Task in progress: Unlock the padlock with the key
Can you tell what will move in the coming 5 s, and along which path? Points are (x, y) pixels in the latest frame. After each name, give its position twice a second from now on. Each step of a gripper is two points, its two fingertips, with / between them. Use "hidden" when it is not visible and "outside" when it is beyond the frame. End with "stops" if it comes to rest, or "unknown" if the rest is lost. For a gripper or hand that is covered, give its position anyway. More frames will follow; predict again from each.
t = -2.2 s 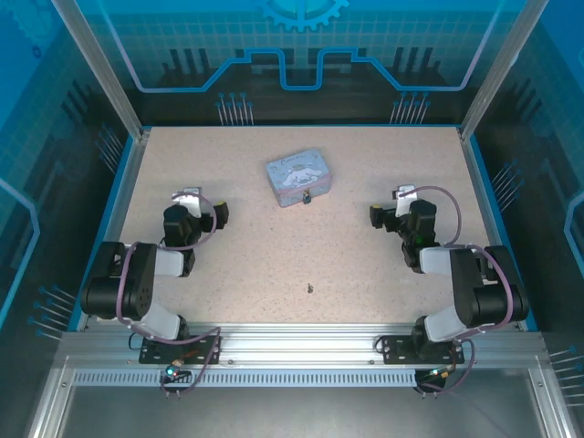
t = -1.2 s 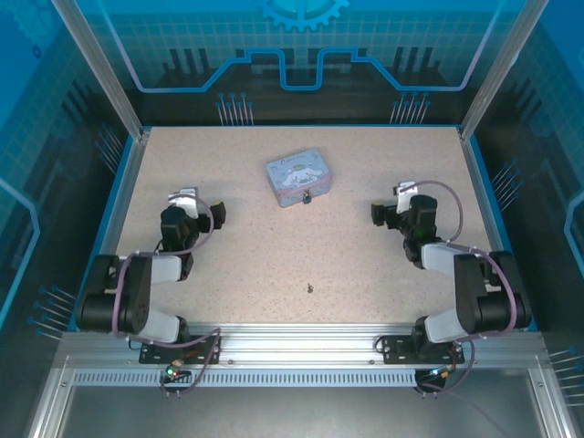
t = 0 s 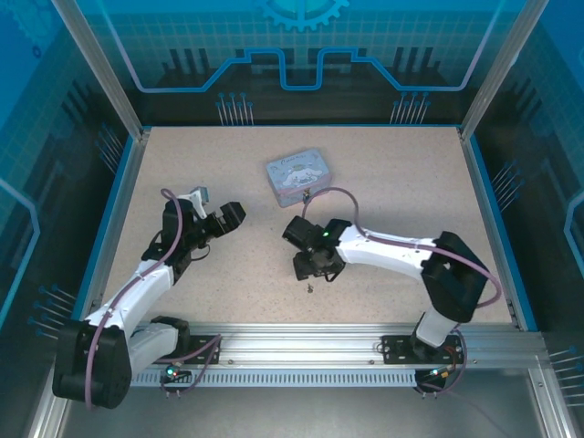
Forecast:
robot's left gripper: (221, 219)/(242, 209) (221, 221)/(242, 210) (221, 222)/(242, 211) (221, 222)/(242, 211) (221, 222)/(242, 211) (221, 222)/(242, 211) (221, 221)/(242, 211) (220, 222)/(242, 211) (233, 219)/(250, 212) (266, 215)/(271, 213) (281, 219)/(285, 218)
robot's right gripper: (304, 272)/(325, 267) (304, 285)/(321, 280) (306, 288)/(321, 284) (310, 289)/(320, 286) (312, 291)/(321, 288) (312, 295)/(322, 292) (313, 297)/(321, 295) (317, 295)/(318, 295) (306, 257)/(306, 257) (290, 233)/(290, 233) (287, 234)/(287, 233)

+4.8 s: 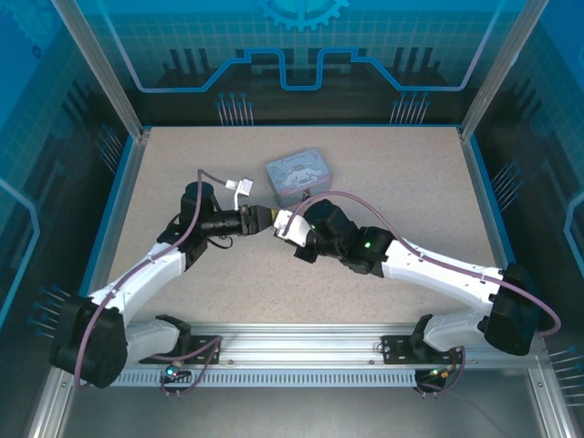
small metal key: hidden hidden hidden (289, 194) (304, 186) stops
robot's left gripper: (277, 219)/(281, 217) (285, 222)/(287, 221) (288, 220)/(288, 220) (289, 192)/(289, 192) (303, 181)/(304, 182) stops
robot's right gripper: (288, 233)/(288, 233) (287, 234)/(287, 234) (286, 232)/(288, 227) (314, 217)/(323, 206) (310, 201)/(313, 192) (298, 197)/(299, 191) (298, 194)/(298, 192) stops

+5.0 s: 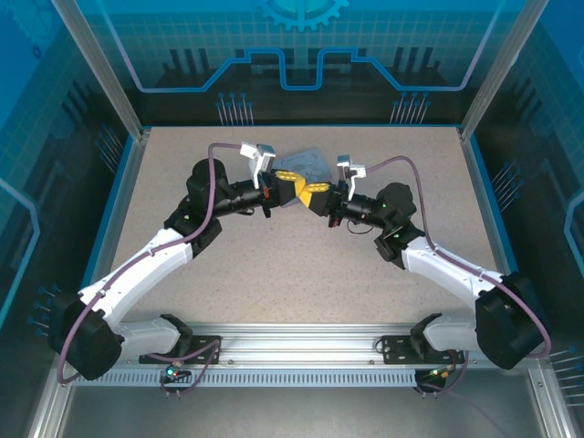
light blue tin box: (298, 177) (298, 177) (298, 177) (298, 177) (300, 188) (303, 205) (305, 219) stops
small padlock: hidden (307, 197) (307, 197) (307, 197) (303, 208) (297, 226) (292, 240) stops
robot's left gripper: (304, 181)/(305, 181) (287, 170)/(299, 179) (288, 167)/(310, 175) (307, 170)/(327, 177) (312, 173)/(331, 182) (313, 201)/(330, 214) (309, 218)/(326, 232) (273, 207)/(290, 213) (269, 229)/(284, 233) (276, 236)/(290, 240) (280, 241)/(295, 248)
robot's right gripper: (300, 192)/(300, 192) (315, 197)/(315, 197) (359, 218)/(359, 218) (367, 230)/(368, 230) (368, 232)/(368, 232) (368, 231)/(369, 231) (366, 234)/(366, 234) (337, 226)/(337, 226) (314, 221)/(315, 221) stops

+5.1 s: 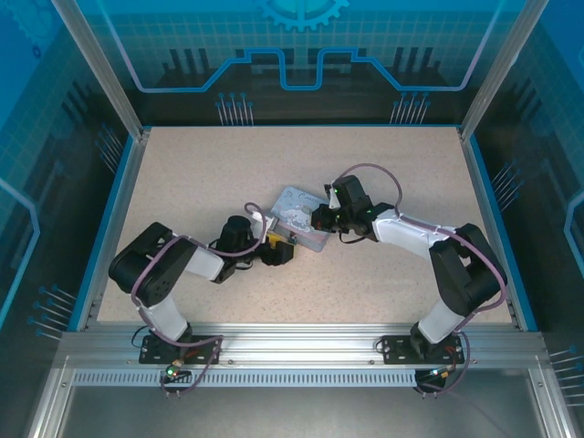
small padlock: (292, 239) (293, 238) (295, 237) (297, 236) (298, 235) hidden hidden hidden hidden (310, 236) (310, 236)
robot's left gripper: (281, 240)/(295, 248) (288, 236)/(301, 244) (296, 238)/(305, 244) (299, 239)/(307, 244) (300, 237)/(309, 241) (300, 236)/(308, 237) stops

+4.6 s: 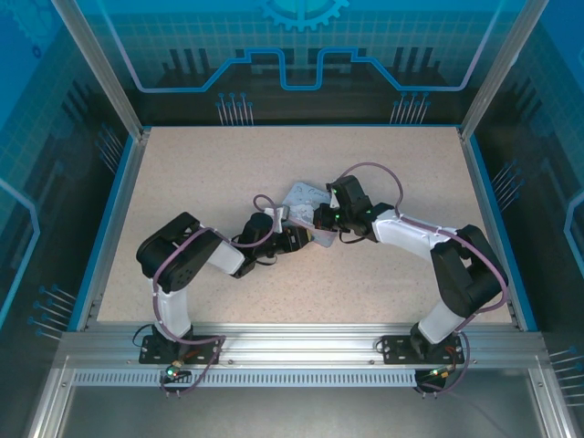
light blue tin box: (312, 214) (313, 214) (314, 214) (309, 213) (299, 207) (297, 206) (298, 206) (298, 206) (300, 205) (305, 203) (307, 203)
small padlock: (310, 236) (310, 235) (310, 235) (304, 235) (294, 229) (292, 229) (291, 227) (290, 226) (290, 223) (293, 221) hidden
robot's left gripper: (304, 236)/(310, 235) (304, 237)/(309, 235) (304, 235)/(309, 233) (297, 234)/(302, 232) (286, 231)/(291, 228) (285, 231)/(292, 228) (286, 231)/(296, 227) (278, 230)/(291, 228) (279, 224)/(294, 226) (291, 221)/(301, 223) (296, 223)/(304, 225)
robot's right gripper: (316, 219)/(316, 220) (323, 225)/(323, 225) (343, 252)/(343, 252) (336, 245)/(336, 245) (309, 225)/(309, 225) (303, 215)/(303, 215) stops

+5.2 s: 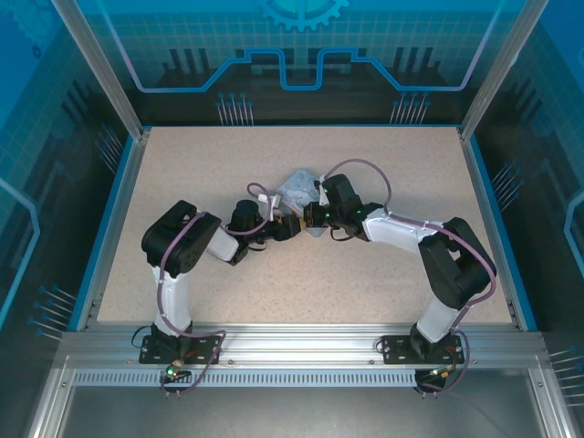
light blue tin box: (308, 203) (310, 202) (312, 200) (314, 200) (314, 200) (315, 200) (315, 200) (316, 200) (317, 199) (319, 197) (321, 196)
robot's left gripper: (296, 223)/(304, 223) (299, 224)/(304, 222) (299, 225)/(305, 222) (299, 222)/(306, 220) (299, 222)/(307, 220) (301, 219)/(308, 219) (304, 221)/(311, 220) (306, 222)/(313, 220) (305, 220)/(312, 218) (306, 219)/(313, 216) (310, 218)/(314, 217)
robot's right gripper: (306, 215)/(306, 215) (308, 222)/(309, 222) (313, 221)/(313, 221) (320, 209)/(321, 209) stops

